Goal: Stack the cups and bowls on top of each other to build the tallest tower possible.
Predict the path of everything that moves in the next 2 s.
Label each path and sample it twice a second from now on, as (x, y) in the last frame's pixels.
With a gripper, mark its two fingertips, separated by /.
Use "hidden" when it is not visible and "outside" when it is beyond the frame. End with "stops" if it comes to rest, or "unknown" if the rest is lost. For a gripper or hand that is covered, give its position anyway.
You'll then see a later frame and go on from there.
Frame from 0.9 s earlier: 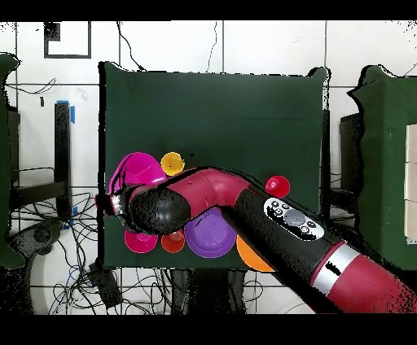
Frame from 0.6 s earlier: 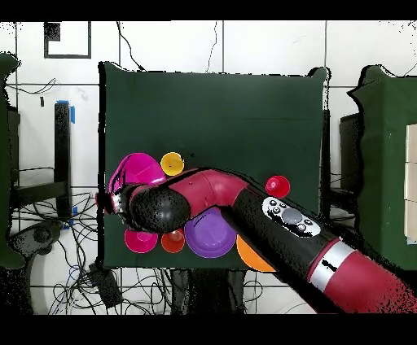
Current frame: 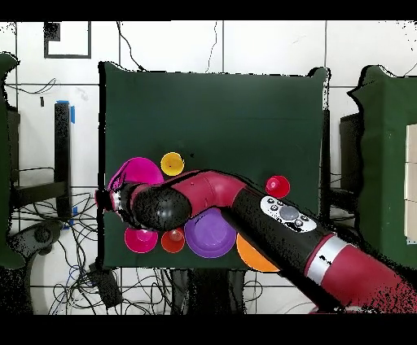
large magenta bowl: (137, 184) (134, 183) (134, 171) (140, 171) (149, 170)
gripper: (115, 190)/(115, 190) (110, 186)/(110, 186) (108, 181)/(108, 181) (121, 178)/(121, 178) (130, 177)/(130, 177)

